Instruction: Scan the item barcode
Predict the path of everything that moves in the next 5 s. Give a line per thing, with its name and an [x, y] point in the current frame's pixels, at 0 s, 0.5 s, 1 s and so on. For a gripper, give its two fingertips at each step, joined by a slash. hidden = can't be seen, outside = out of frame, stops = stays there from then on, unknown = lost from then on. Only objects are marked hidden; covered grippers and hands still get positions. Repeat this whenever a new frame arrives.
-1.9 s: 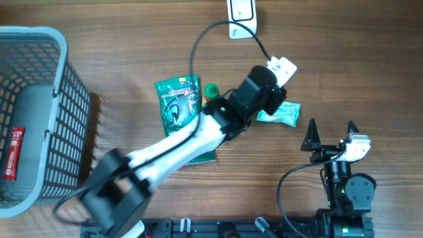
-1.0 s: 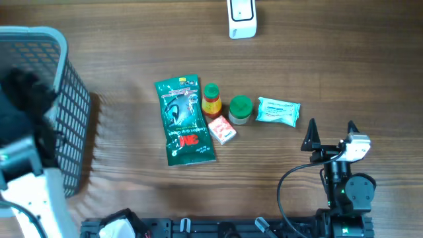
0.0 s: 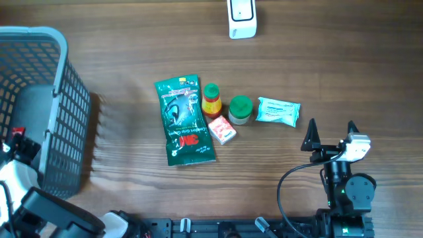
red stick sachet: [14, 153] [14, 153] [14, 153] [16, 149] [7, 123] [105, 87] [200, 59] [272, 70] [277, 107] [276, 132] [274, 138]
robot's left gripper: [5, 170]/[24, 146] [15, 171]/[29, 153] [6, 166]/[21, 148] [11, 161]/[22, 150] [11, 136]/[12, 136] [46, 67]/[46, 67] [199, 71]/[199, 71] [269, 75]/[269, 75] [284, 124]/[284, 124] [265, 126]/[270, 128] [206, 112]/[213, 113]

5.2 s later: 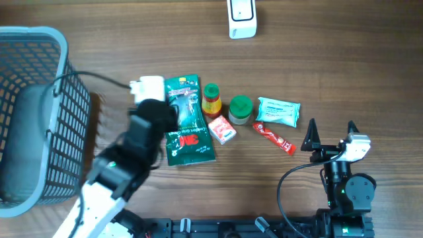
robot's left gripper: [161, 96]/[169, 96] [96, 135]/[134, 125] stops
robot's right gripper: [312, 120]/[348, 122] [312, 120]/[348, 122] [312, 120]/[348, 122] [312, 120]/[348, 122] [317, 117]/[353, 119] [309, 120]/[347, 111] [302, 80]/[336, 75] [290, 70]/[308, 83] [292, 102]/[293, 103] [274, 107]/[278, 110] [299, 101]/[299, 101]

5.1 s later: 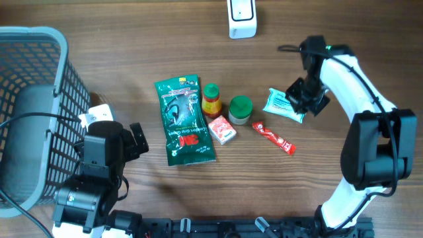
light teal wipes packet: [286, 106] [284, 97] [283, 91] [282, 91] [279, 90] [269, 89] [263, 79] [259, 73] [240, 111] [255, 144] [266, 169]
robot's right gripper: [297, 113]/[297, 113] [295, 108]/[299, 113] [281, 72]/[295, 82] [262, 77]/[284, 75] [270, 92]/[285, 89] [273, 88]/[273, 88] [271, 67]/[271, 67] [268, 72]/[268, 72] [247, 109]/[247, 108] [251, 72]/[251, 72] [266, 87]/[296, 94]

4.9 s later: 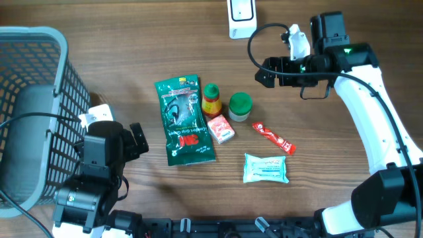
light teal wipes packet: [266, 169] [266, 169] [266, 169] [265, 168] [266, 159] [293, 124] [294, 124] [293, 119] [275, 88] [271, 71] [266, 47]
robot's right gripper: [258, 77]/[285, 78] [292, 103]/[325, 120] [261, 147]/[272, 172] [266, 152]/[278, 180] [275, 155]/[277, 158] [303, 103]/[307, 115] [276, 109]/[298, 120] [290, 112]/[290, 112] [268, 82]/[269, 82] [268, 68]/[268, 68] [276, 41]/[277, 41]

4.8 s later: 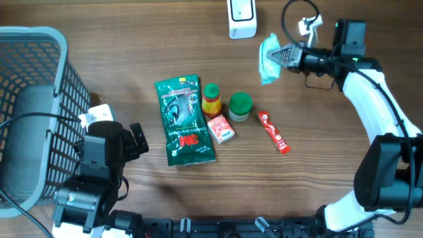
light teal wipes packet: [269, 59] [260, 22] [262, 17] [264, 15] hidden [422, 115] hidden hidden [422, 115] stops
robot's right gripper: [270, 54]/[270, 54] [259, 17]/[260, 17] outside [363, 8]/[364, 8] outside [418, 47]/outside [296, 60]/[328, 69] [287, 81]/[323, 81] [290, 95]/[318, 98] [265, 116]/[289, 116] [265, 132]/[277, 127]

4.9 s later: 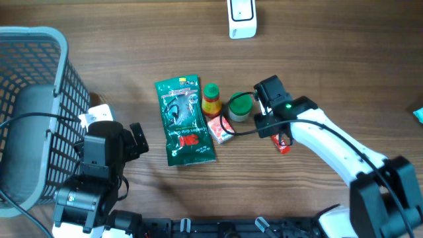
red stick sachet: [274, 132] [274, 132] [271, 126] [270, 111] [269, 76] [260, 35] [254, 6] [300, 23] [415, 78] [419, 95] hidden
robot's right gripper: [262, 126]/[275, 122] [272, 134]/[274, 133] [268, 129]/[268, 130] [271, 104]/[271, 105] [271, 85]/[271, 84] [258, 29]/[259, 29] outside outside outside [402, 47]/[422, 75] [266, 75]/[284, 107]

